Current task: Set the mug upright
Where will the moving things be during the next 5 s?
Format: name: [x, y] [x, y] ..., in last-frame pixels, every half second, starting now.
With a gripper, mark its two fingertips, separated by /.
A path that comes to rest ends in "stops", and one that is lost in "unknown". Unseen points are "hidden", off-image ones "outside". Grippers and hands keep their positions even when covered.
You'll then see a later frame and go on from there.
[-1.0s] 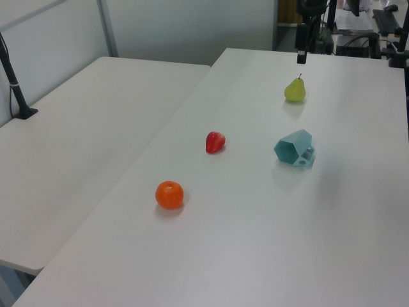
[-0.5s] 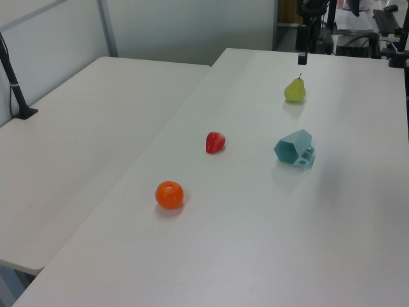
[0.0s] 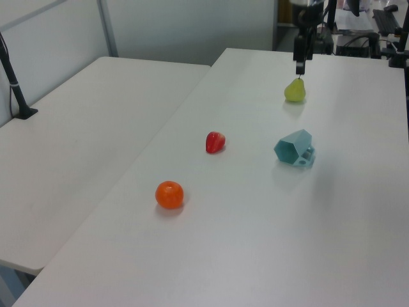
teal faceted mug: [295, 148] [295, 148] [295, 148] [295, 148] [296, 150] [298, 140] [297, 129] [277, 136] [268, 151] [269, 155] [268, 155]
gripper: [311, 61]/[303, 74] [304, 94]/[296, 117] [296, 124]/[287, 151] [298, 130]/[291, 157] [305, 133]/[302, 150] [304, 131]/[303, 135] [305, 122]/[304, 123] [284, 125]/[284, 126] [270, 145]/[270, 146] [267, 148]/[268, 149] [263, 136]/[266, 149]

